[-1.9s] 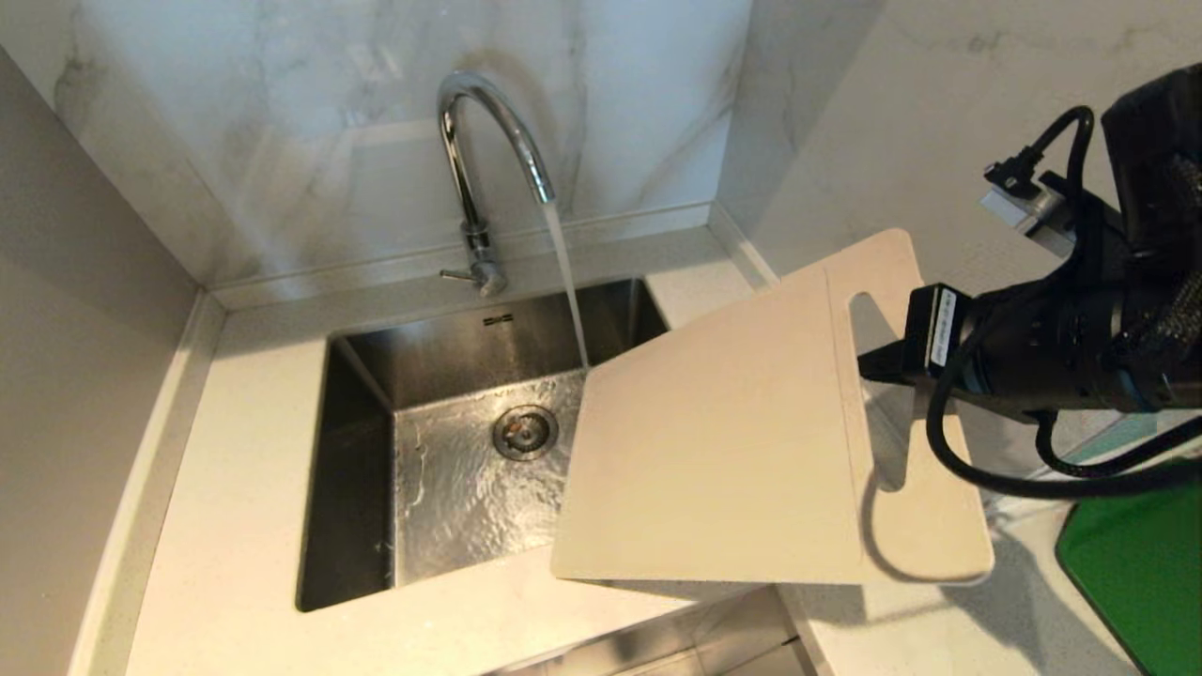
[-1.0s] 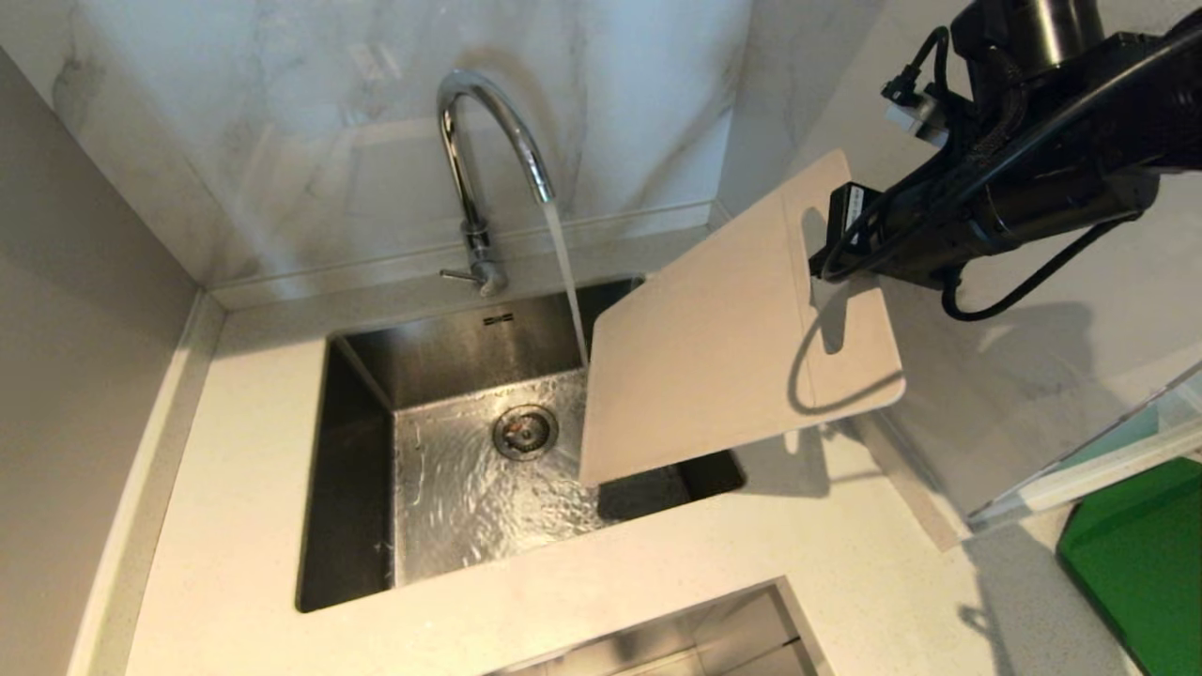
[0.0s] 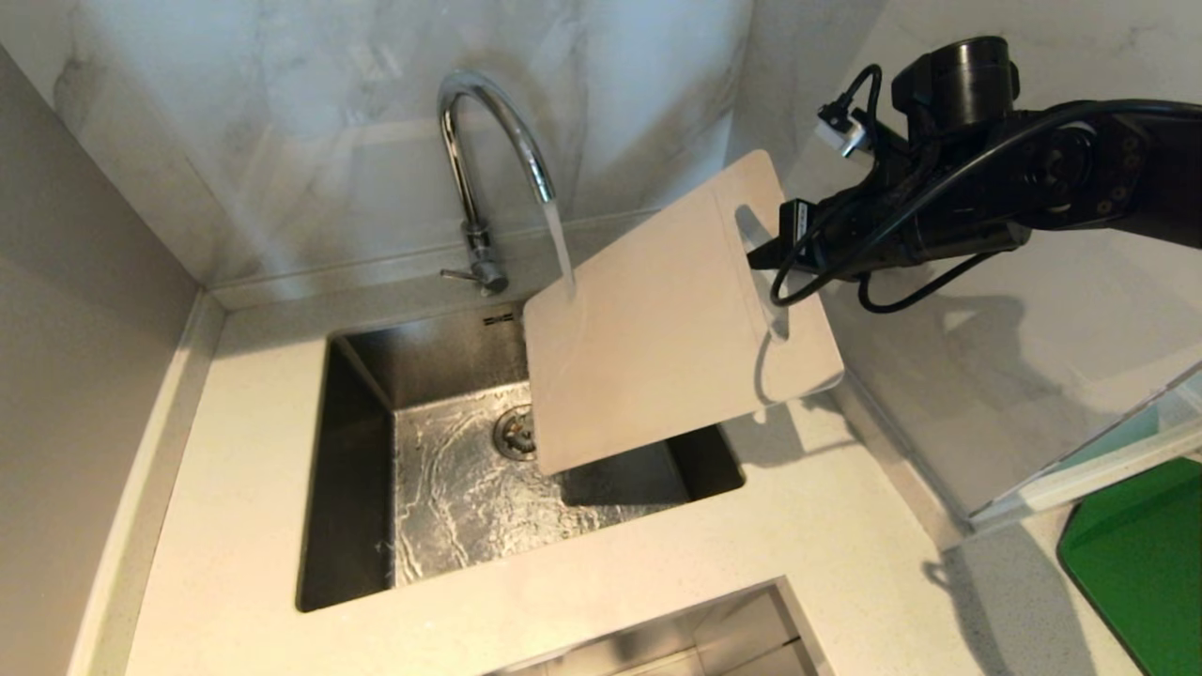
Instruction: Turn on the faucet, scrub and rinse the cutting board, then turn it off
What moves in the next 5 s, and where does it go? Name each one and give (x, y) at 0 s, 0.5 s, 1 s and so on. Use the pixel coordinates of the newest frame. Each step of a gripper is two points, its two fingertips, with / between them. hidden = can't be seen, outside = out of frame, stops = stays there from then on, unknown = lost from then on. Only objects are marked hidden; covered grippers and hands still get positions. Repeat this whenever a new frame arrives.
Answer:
white cutting board: (665, 327) (639, 339) (616, 351) (599, 350) (581, 353) (598, 355) (602, 348) (614, 386) (591, 422) (517, 427) (469, 433)
robot's left gripper: outside outside outside outside outside outside outside outside outside outside (205, 291)/(207, 290)
robot's right gripper: (749, 263)/(756, 264) (725, 276)/(731, 277) (698, 287)/(703, 288) (680, 292)/(686, 293) (661, 296)/(667, 296) (677, 298)/(683, 299) (695, 278)/(701, 281) (709, 309)/(715, 312) (700, 335)/(706, 338) (619, 303)/(626, 307) (579, 314)/(586, 317)

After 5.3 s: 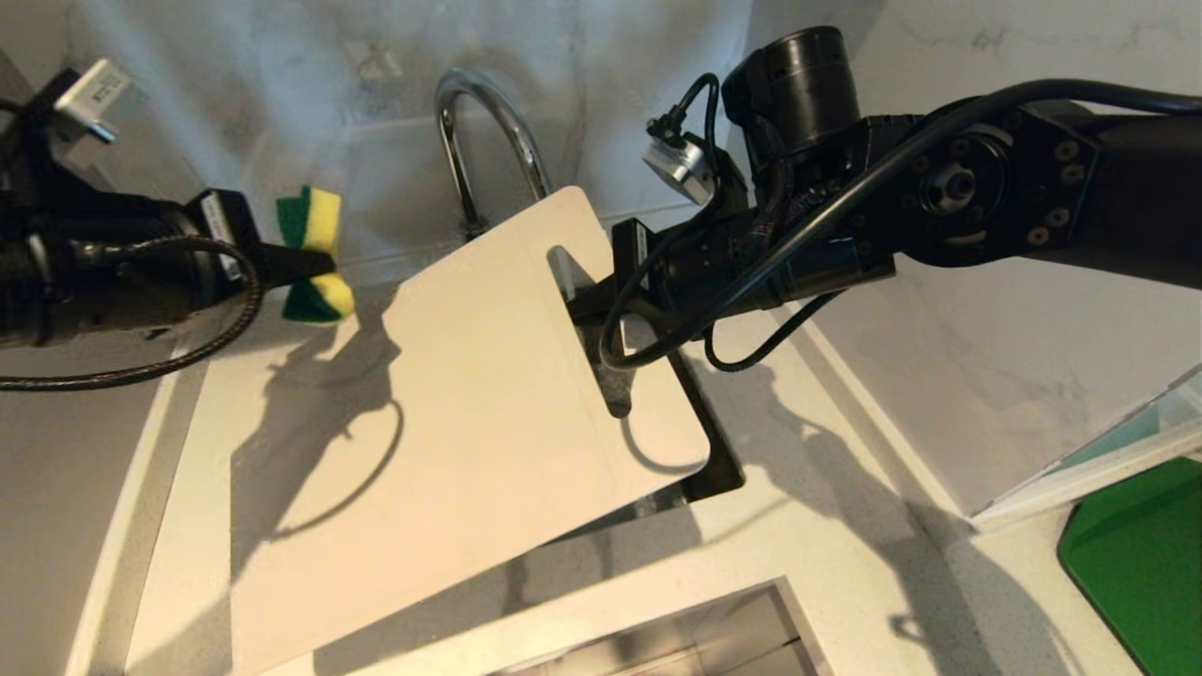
white cutting board: (456, 439) (476, 422) (496, 409) (488, 411) (480, 412) (473, 413) (470, 412) (470, 408) (479, 399) (488, 392) (494, 384)
yellow and green sponge: (314, 255) (412, 282) (394, 308) (323, 340) (251, 372) (186, 396) (222, 307) (310, 272) (423, 342) (403, 409) (347, 454)
robot's left gripper: (324, 274)/(326, 273) (420, 296)/(422, 295) (400, 324)/(402, 323) (338, 363)/(340, 362) (244, 418)/(246, 417) (188, 407)/(190, 406) (129, 261)/(131, 260) (340, 279)/(343, 278) (438, 364)/(440, 363) (391, 421)/(394, 420) (351, 464)/(354, 463)
robot's right gripper: (569, 314)/(577, 318) (568, 308)/(575, 311) (572, 299)/(578, 302) (575, 291)/(582, 294) (581, 290)/(588, 293) (584, 287)/(591, 291) (583, 284)/(590, 287) (579, 288)/(587, 292) (582, 278)/(589, 281) stops

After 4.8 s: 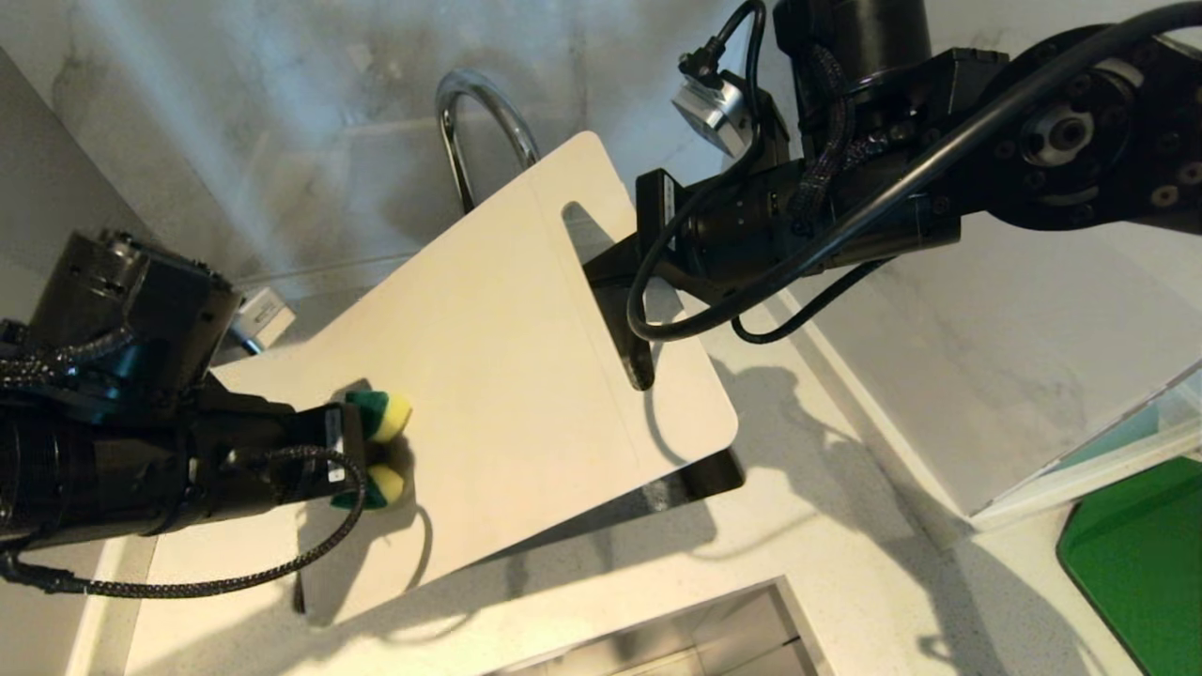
white cutting board: (494, 387) (493, 380) (479, 383) (476, 386) (474, 381) (477, 360) (482, 345) (486, 326) (489, 311) (494, 303) (483, 304)
yellow and green sponge: (372, 449) (308, 460) (229, 462) (165, 377) (226, 325) (387, 357) (416, 400) (425, 442) (386, 471) (316, 497) (223, 481)
robot's left gripper: (368, 461)/(371, 460) (304, 470)/(306, 469) (229, 473)/(231, 472) (148, 378)/(150, 377) (239, 344)/(241, 342) (394, 367)/(396, 367) (420, 444)/(423, 443) (442, 471)/(445, 471) (377, 481)/(380, 481) (313, 506)/(316, 505) (224, 491)/(226, 490)
robot's right gripper: (582, 275)/(590, 278) (584, 268)/(591, 271) (587, 264)/(594, 268) (589, 269)/(596, 273) (585, 265)/(593, 269) (581, 255)/(589, 258) (581, 246)/(589, 250) (584, 236)/(591, 240) (587, 225)/(595, 229) (591, 210)/(599, 215) (598, 207)/(606, 212)

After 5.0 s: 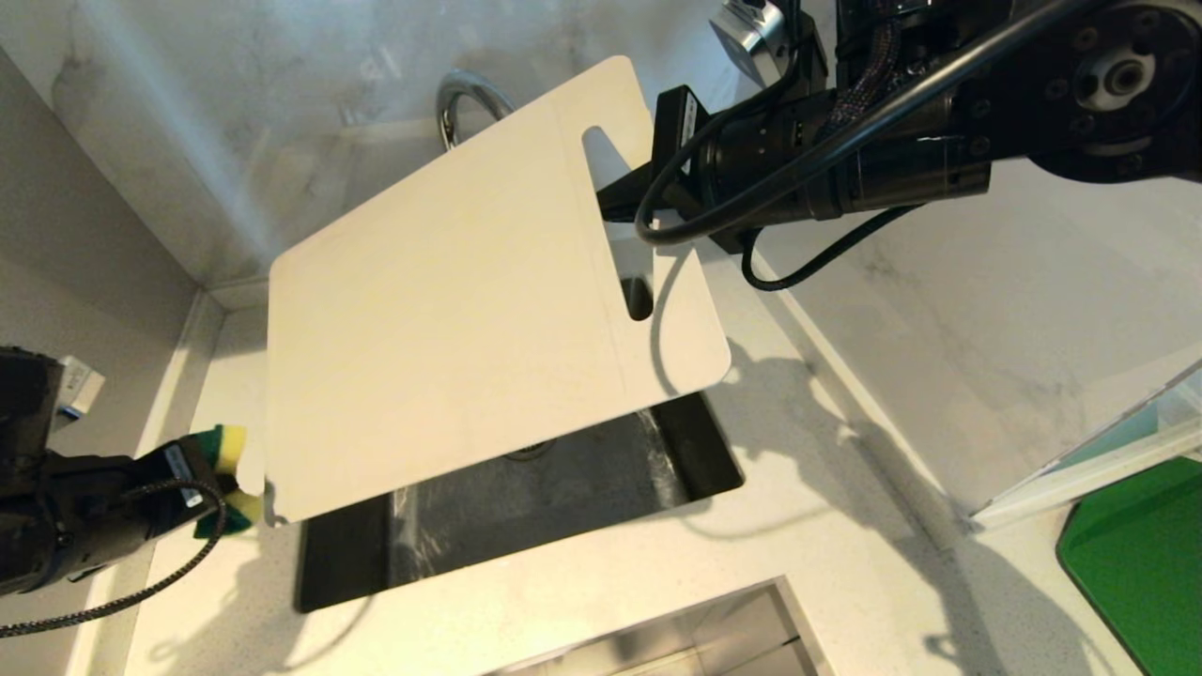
white cutting board: (483, 304) (484, 302) (463, 319) (468, 330) (490, 327) (504, 315) (514, 303) (496, 298) (490, 296) (508, 301) (520, 302)
yellow and green sponge: (223, 481) (123, 384) (202, 264) (394, 249) (437, 284) (407, 331) (359, 401) (263, 434) (180, 458) (144, 533) (151, 610)
robot's left gripper: (224, 491)/(226, 490) (131, 401)/(133, 399) (196, 274)/(198, 273) (418, 262)/(421, 261) (456, 302)/(458, 301) (401, 330)/(403, 329) (354, 416)/(356, 416) (278, 449)/(280, 449) (160, 461)/(163, 460) (139, 540)/(142, 540) (144, 623)/(146, 622)
robot's right gripper: (598, 207)/(606, 212) (602, 204)/(609, 209) (587, 215)/(594, 220) (575, 226)/(583, 231) (576, 225)/(583, 229) (577, 215)/(585, 219) (591, 199)/(598, 204) (598, 194)/(605, 200) (604, 188)/(612, 194) (624, 192)/(632, 198) (640, 195)/(647, 201)

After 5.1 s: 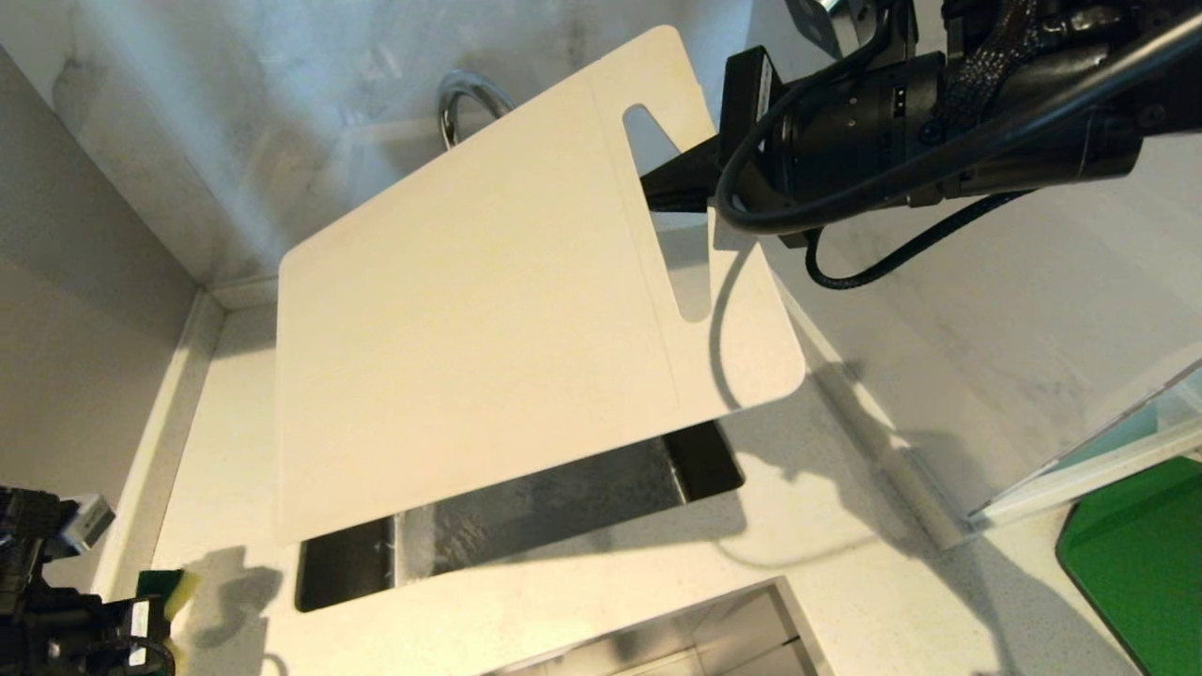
white cutting board: (520, 300) (524, 296) (524, 291) (528, 291) (531, 290) (532, 285) (533, 281) (533, 278) (536, 276) (543, 279) (551, 291)
yellow and green sponge: (158, 623) (187, 651) (207, 642) stops
robot's left gripper: (154, 638)/(157, 637) (182, 666)/(184, 665) (202, 654)/(204, 653) (196, 656)/(210, 652) (165, 650)/(234, 631) (131, 598)/(228, 573) (72, 522)/(130, 508) outside outside outside outside
robot's right gripper: (641, 193)/(648, 199) (642, 189)/(650, 195) (643, 184)/(650, 191) (649, 184)/(656, 190) (650, 186)/(657, 192) (654, 179)/(661, 185) (656, 175)/(663, 182) (658, 171)/(665, 178) (660, 168)/(667, 175) (673, 167)/(680, 175) (681, 178)/(688, 185)

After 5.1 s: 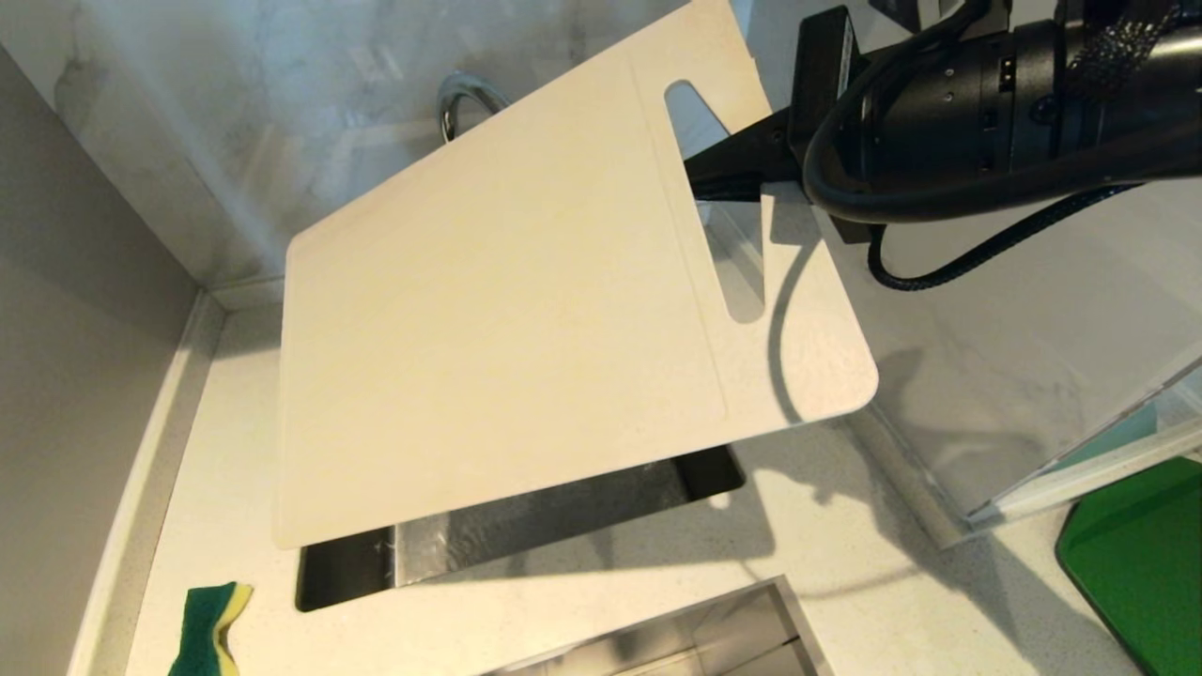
white cutting board: (552, 293) (561, 294) (588, 280) (637, 281) (720, 297) (804, 315) (875, 332) (901, 347) (896, 350) (885, 349) (870, 359)
robot's right gripper: (681, 179)/(688, 186) (686, 182)/(693, 189) (715, 167)/(722, 175) (759, 157)/(766, 165) (853, 190)/(860, 199) (956, 233)/(961, 243) (1030, 257)/(1035, 270) (1075, 304)/(1080, 317) (1053, 319)/(1058, 331) (1041, 329)/(1045, 341) (1016, 344)/(1020, 355)

